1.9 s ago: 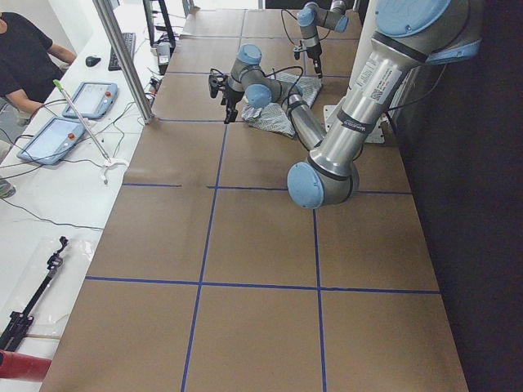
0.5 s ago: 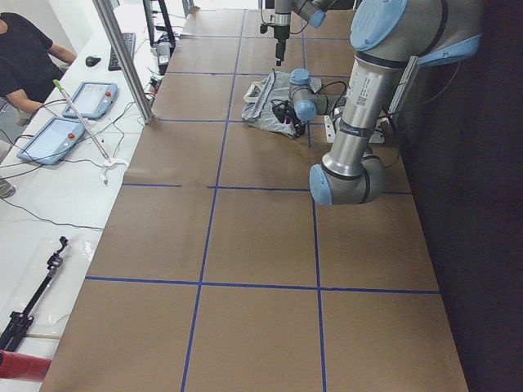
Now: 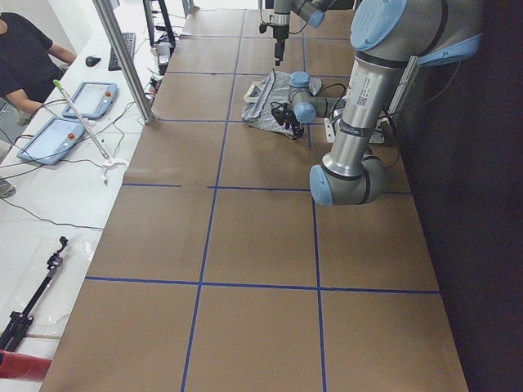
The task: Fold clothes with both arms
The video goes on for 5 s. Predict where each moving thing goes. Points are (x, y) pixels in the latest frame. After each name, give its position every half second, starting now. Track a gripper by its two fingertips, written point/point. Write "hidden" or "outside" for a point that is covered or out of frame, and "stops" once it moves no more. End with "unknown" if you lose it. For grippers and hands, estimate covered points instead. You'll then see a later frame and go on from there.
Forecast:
striped shirt: (279, 104) (277, 104) (274, 105) (267, 110) (259, 115) (251, 120) (246, 122) (240, 124) stops
robot's left gripper: (295, 140)/(288, 129) (291, 134)/(291, 133) (278, 132)/(278, 131) (254, 140)/(253, 140) (225, 138)/(225, 138) (203, 130)/(202, 129) (192, 131)/(192, 130) (182, 133)/(182, 122) (189, 138)/(188, 122) (204, 141)/(204, 124) (206, 142)/(206, 126)
robot's right gripper: (278, 67)/(281, 63) (277, 67)/(280, 62) (274, 64)/(278, 60) (271, 62)/(275, 58) (271, 62)/(275, 58) (270, 62)/(274, 58) (269, 64)/(273, 59) (267, 65)/(271, 61) (267, 78)/(270, 72) (270, 99)/(272, 88) (277, 109)/(276, 96)

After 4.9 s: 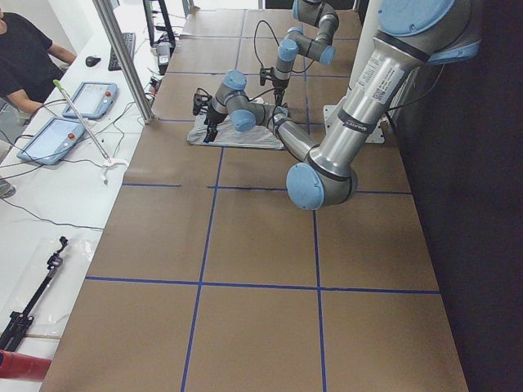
robot's right gripper: (276, 109)/(276, 96) (279, 111)/(275, 98) (280, 112)/(276, 99) (278, 111)/(274, 97) (273, 106)/(269, 92) (269, 95)/(265, 82) (263, 103)/(258, 90) (262, 109)/(258, 96) (264, 110)/(259, 97) (264, 110)/(259, 97) (261, 107)/(256, 94)

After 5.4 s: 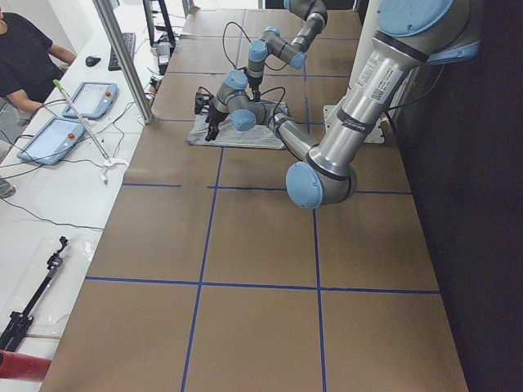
robot's left gripper: (207, 140)/(208, 124) (207, 140)/(208, 123) (208, 141)/(208, 125) (207, 142)/(208, 125) (207, 142)/(208, 126) (207, 142)/(208, 125) (207, 140)/(208, 123) (208, 140)/(209, 123) (219, 139)/(218, 122) (239, 136)/(234, 120) (273, 138)/(264, 125)
robot's right gripper: (256, 103)/(252, 89) (249, 92)/(245, 79) (238, 96)/(234, 82) (231, 112)/(228, 98) (236, 113)/(233, 99) (236, 110)/(232, 96) (223, 90)/(219, 76) (213, 84)/(209, 70) (220, 82)/(217, 71) (234, 77)/(234, 67) (241, 76)/(242, 67)

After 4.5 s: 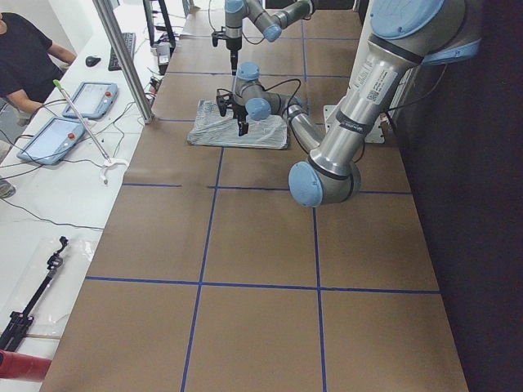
robot's left gripper: (241, 136)/(236, 120) (275, 139)/(266, 126) (289, 146)/(278, 134) (289, 150)/(278, 138) (290, 150)/(279, 138) (289, 151)/(279, 140) (287, 151)/(279, 142) (285, 148)/(282, 144) (283, 144)/(283, 143) stops
robot's right gripper: (235, 77)/(235, 67) (241, 76)/(242, 67) (244, 76)/(245, 68) (244, 77)/(245, 68) (244, 76)/(245, 68) (243, 76)/(244, 68) (243, 76)/(244, 67) (243, 75)/(244, 67) (243, 76)/(244, 67) (245, 78)/(248, 70) (258, 91)/(267, 84)

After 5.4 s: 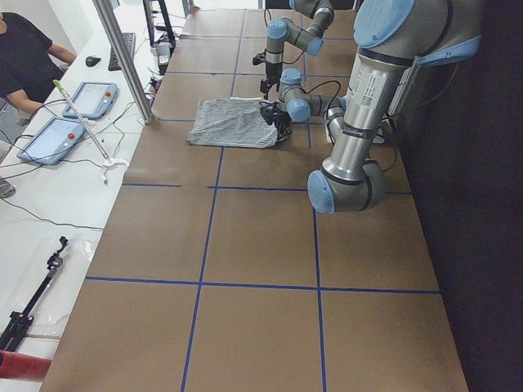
striped shirt: (239, 123) (239, 123) (239, 123) (239, 123) (239, 123) (239, 123) (239, 123) (240, 122) (245, 122) (253, 123) (258, 125)
robot's left gripper: (279, 139)/(279, 139) (280, 136)/(279, 136) (280, 136)/(280, 136) (280, 136)/(280, 136) (280, 136)/(280, 136) (280, 136)/(280, 136) (280, 137)/(279, 136) (280, 137)/(279, 137) (283, 134)/(283, 134) (303, 130)/(303, 130) (308, 131)/(308, 130)
robot's right gripper: (266, 100)/(278, 93) (273, 108)/(285, 101) (277, 113)/(288, 106) (277, 115)/(289, 107) (278, 116)/(289, 108) (280, 116)/(288, 110) (280, 116)/(287, 111) (282, 114)/(284, 113) (283, 112)/(284, 112) (291, 110)/(291, 109) (296, 108)/(297, 107)

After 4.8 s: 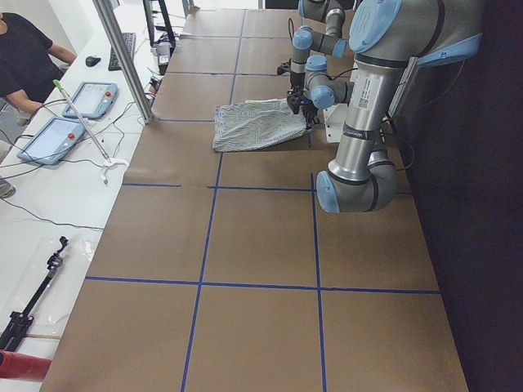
striped shirt: (259, 124) (255, 125) (252, 127) (248, 128) (242, 128) (237, 129) stops
robot's left gripper: (308, 129)/(308, 129) (301, 131)/(301, 131) (285, 128)/(285, 128) (274, 132)/(274, 131) (242, 132)/(241, 132) (215, 154)/(211, 145) (209, 155)/(204, 140) (228, 136)/(219, 121) (250, 127)/(240, 113) (242, 131)/(234, 116) (213, 136)/(207, 119)
robot's right gripper: (295, 108)/(296, 107) (293, 108)/(294, 107) (275, 104)/(276, 104) (261, 109)/(262, 109) (230, 110)/(230, 109) (203, 107)/(209, 103) (197, 102)/(207, 96) (191, 83)/(199, 77) (192, 69)/(198, 63) stops

